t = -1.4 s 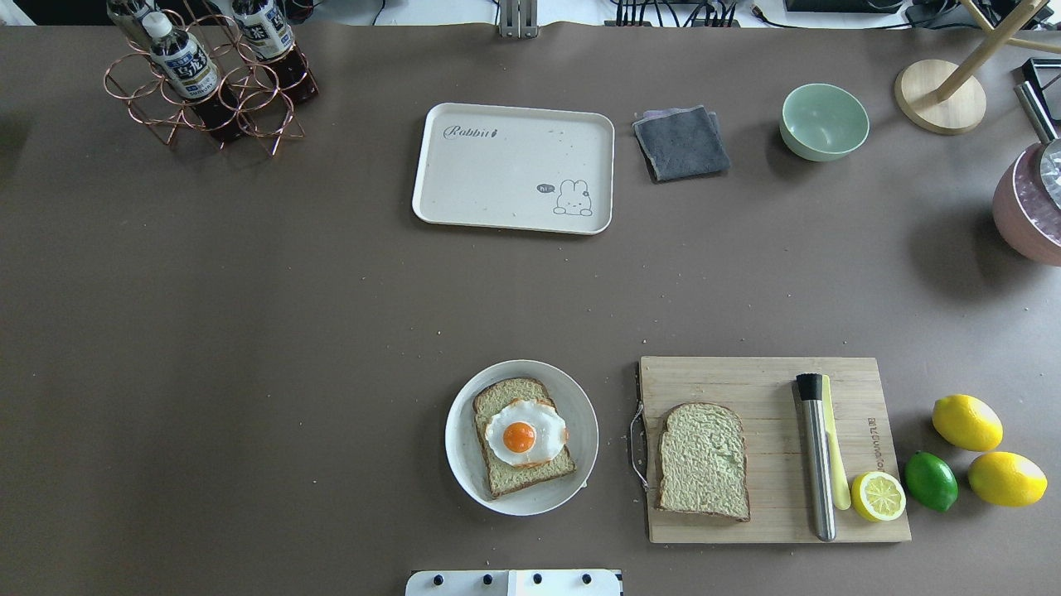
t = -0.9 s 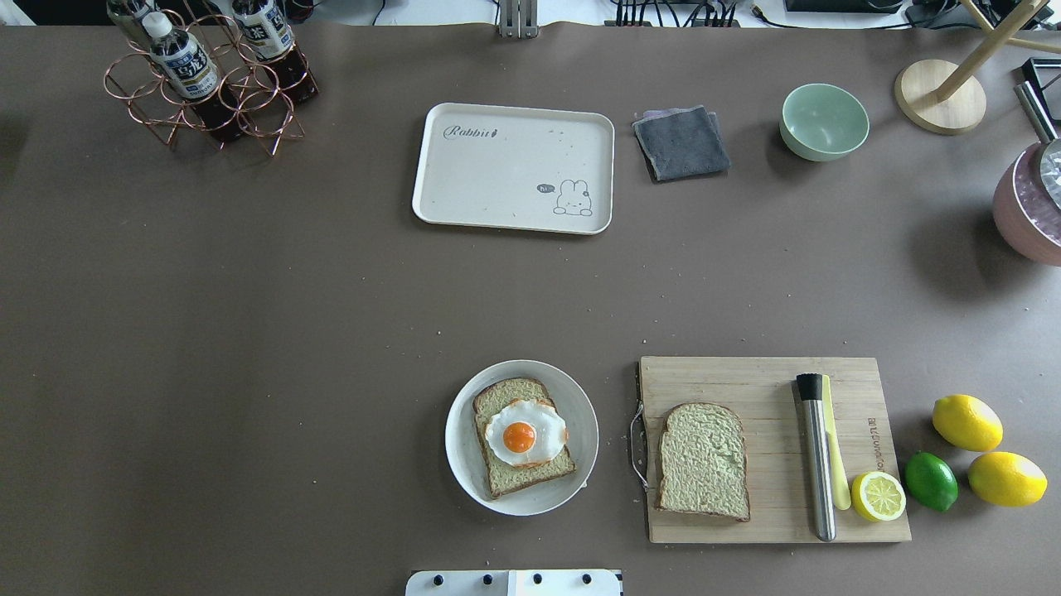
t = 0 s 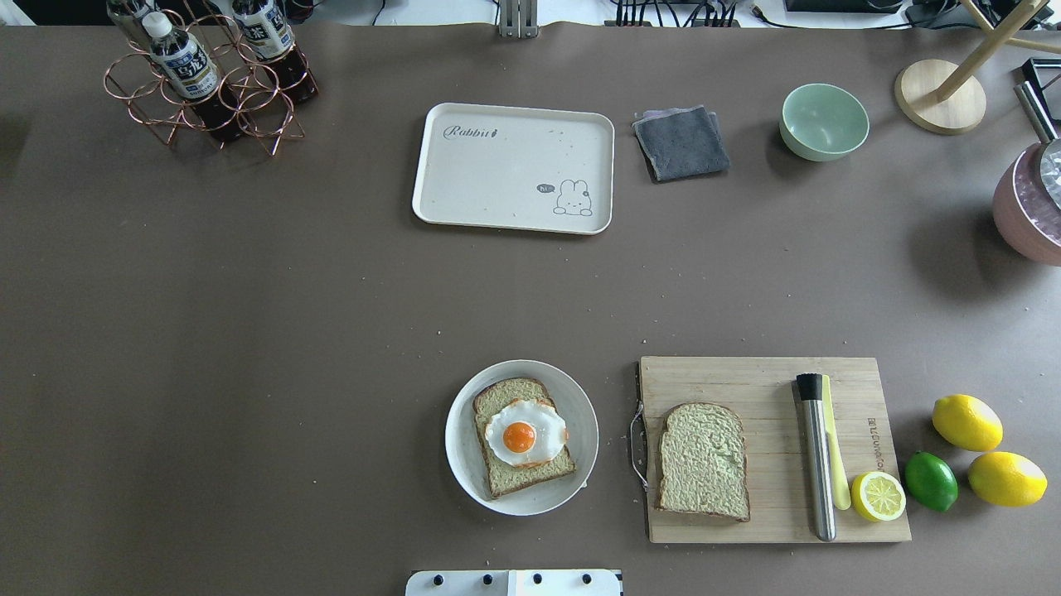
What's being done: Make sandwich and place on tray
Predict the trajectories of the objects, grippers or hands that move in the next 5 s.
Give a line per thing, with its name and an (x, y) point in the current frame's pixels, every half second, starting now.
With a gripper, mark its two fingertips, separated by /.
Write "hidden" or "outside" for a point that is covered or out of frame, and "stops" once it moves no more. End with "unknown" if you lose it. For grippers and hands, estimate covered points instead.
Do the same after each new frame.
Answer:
robot's left gripper: outside outside outside outside outside outside outside outside outside outside (43, 207)/(104, 201)
robot's right gripper: outside outside outside outside outside outside outside outside outside (1036, 188)/outside (915, 208)/(978, 209)

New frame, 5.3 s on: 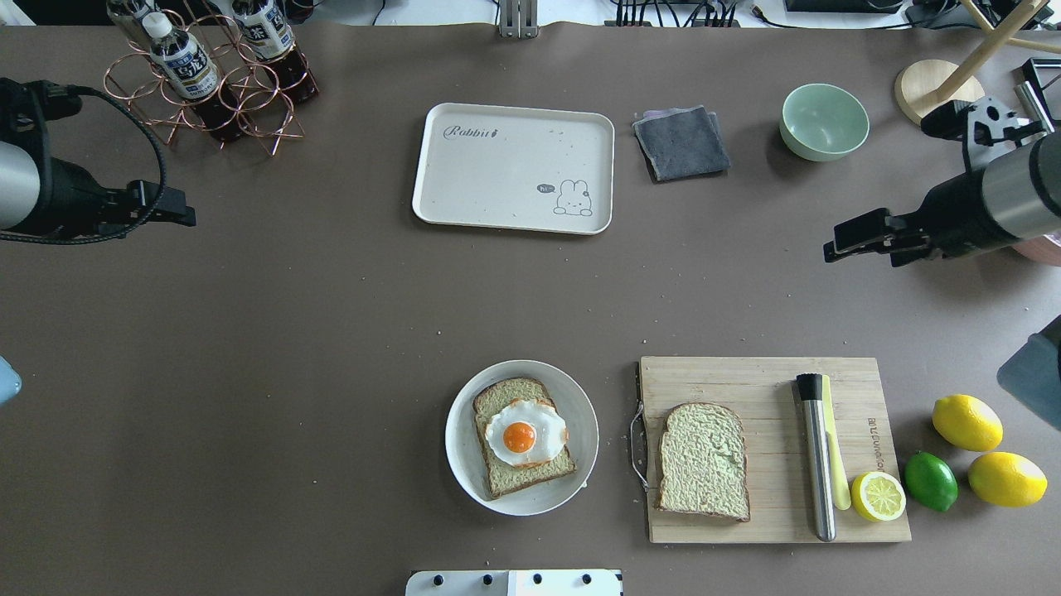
plain bread slice: (703, 462) (703, 462) (703, 462) (703, 462) (704, 462) (701, 459) (686, 450) (645, 436) (570, 419) (537, 414) (530, 424)
robot's left gripper: (142, 229)/(202, 219) (183, 250)/(244, 239) (185, 250)/(246, 239) (189, 250)/(250, 238) (189, 249)/(250, 238) (189, 250)/(249, 239) (189, 250)/(249, 239) (191, 249)/(251, 239) (193, 249)/(253, 239) (201, 246)/(260, 235) (203, 244)/(263, 233)
robot's right gripper: (832, 253)/(896, 256) (734, 335)/(796, 341) (698, 399)/(758, 403) (705, 435)/(764, 437) (706, 449)/(763, 450) (715, 448)/(746, 449) (727, 439)/(732, 440) (694, 429)/(700, 429) (598, 406)/(602, 406) (570, 399)/(573, 398) (568, 409)/(571, 409)

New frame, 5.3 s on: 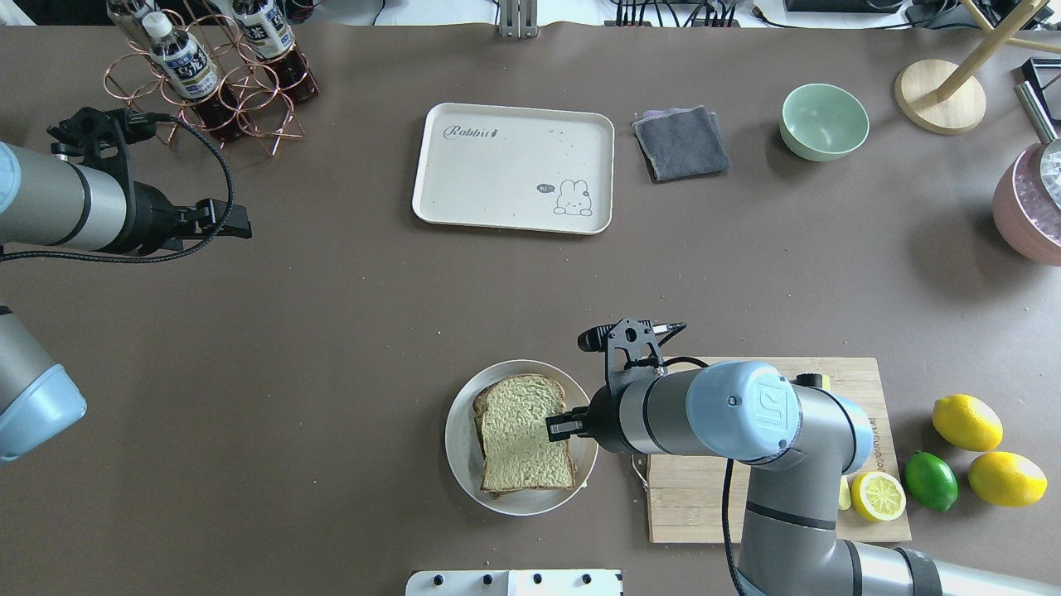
plain bread slice: (526, 434) (526, 434) (526, 434) (526, 434) (526, 434) (526, 434) (526, 434) (526, 434) (524, 432) (540, 399) (542, 328)
round white plate: (522, 437) (522, 437) (522, 437) (522, 437) (522, 437) (522, 437) (522, 437) (522, 437) (521, 434) (534, 402) (535, 334)
bread slice with egg topping: (522, 437) (522, 437) (522, 437) (522, 437) (522, 437) (522, 437) (522, 437) (522, 437) (521, 434) (534, 404) (535, 336)
robot's left gripper: (203, 243)/(263, 233) (204, 243)/(263, 233) (216, 242)/(275, 231) (290, 270)/(347, 253) (370, 350)/(423, 333) (421, 428)/(467, 418) (430, 447)/(467, 441) (447, 446)/(472, 441) (460, 438)/(463, 438) (469, 406)/(471, 405) (471, 359)/(473, 358)
robot's right gripper: (563, 418)/(566, 418) (558, 419)/(572, 416) (550, 384)/(607, 379) (616, 294)/(673, 300) (704, 230)/(760, 246) (738, 207)/(794, 226) stops

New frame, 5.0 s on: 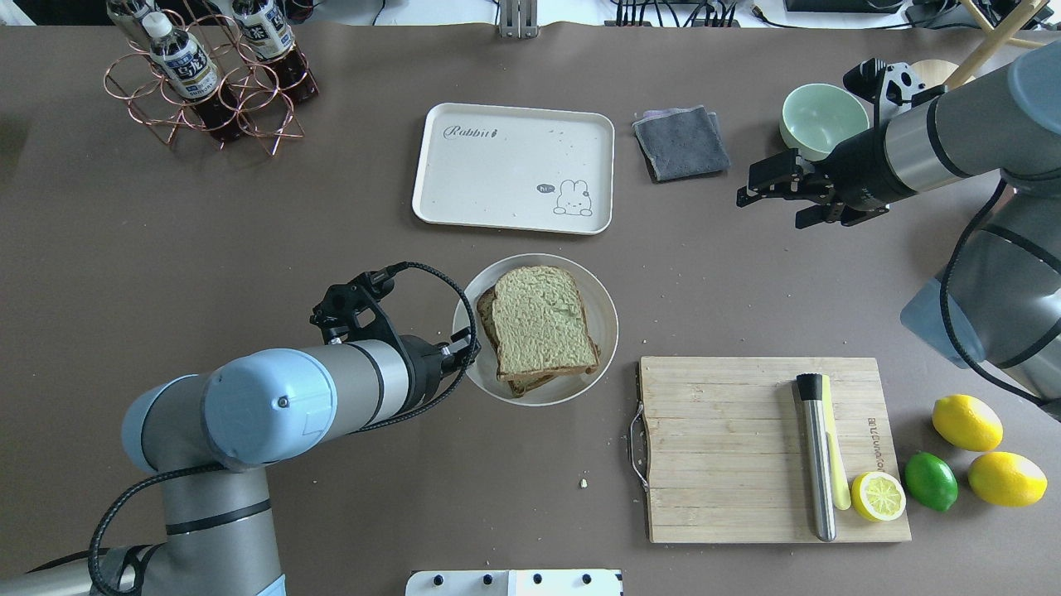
plain bread slice: (542, 323) (530, 217) (523, 142) (518, 130) (517, 143) stops
round white plate: (535, 329) (524, 222) (518, 147) (511, 135) (508, 148) stops
bread slice with egg topping: (535, 331) (524, 225) (518, 151) (512, 138) (510, 150) stops
robot's left gripper: (471, 354)/(473, 353) (479, 270)/(480, 268) (480, 190)/(481, 188) (476, 184)/(478, 183) (477, 195)/(478, 193) (470, 200)/(477, 191) (457, 199)/(475, 176) (433, 212)/(461, 176) (350, 227)/(401, 187) (261, 221)/(326, 199) (80, 154)/(160, 154)
robot's right gripper: (739, 202)/(795, 220) (738, 202)/(795, 221) (737, 203)/(793, 222) (736, 203)/(792, 221) (732, 204)/(789, 221) (732, 204)/(788, 222) (730, 204)/(786, 221) (730, 203)/(786, 221) (736, 201)/(793, 219) (805, 183)/(867, 198) (972, 171)/(1050, 158)

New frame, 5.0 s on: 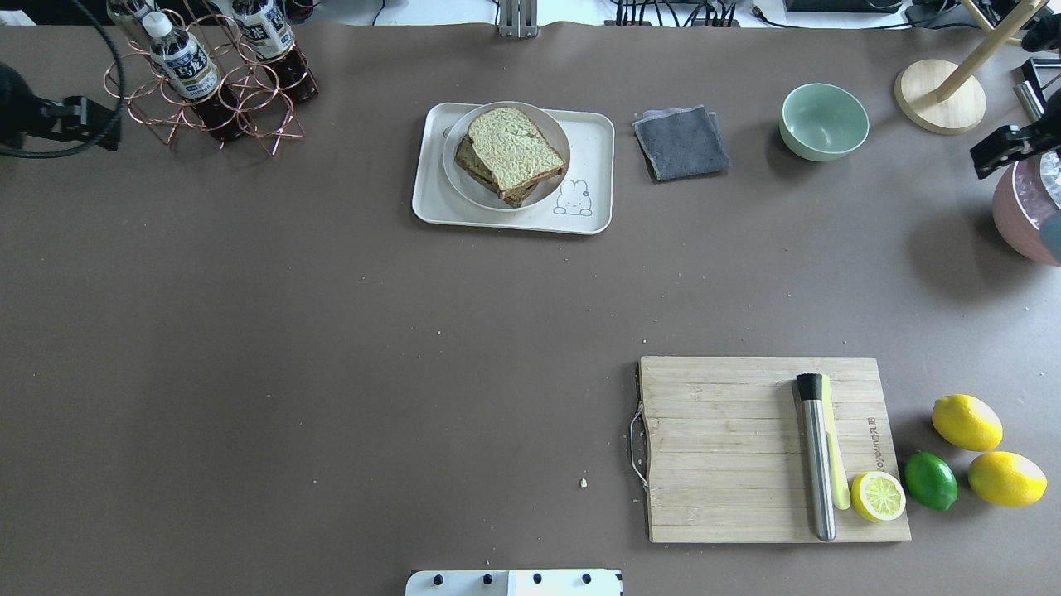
robot's left gripper: (63, 152)/(144, 152) outside outside outside outside stops
robot's right gripper: (986, 170)/outside outside outside outside outside outside outside outside stops

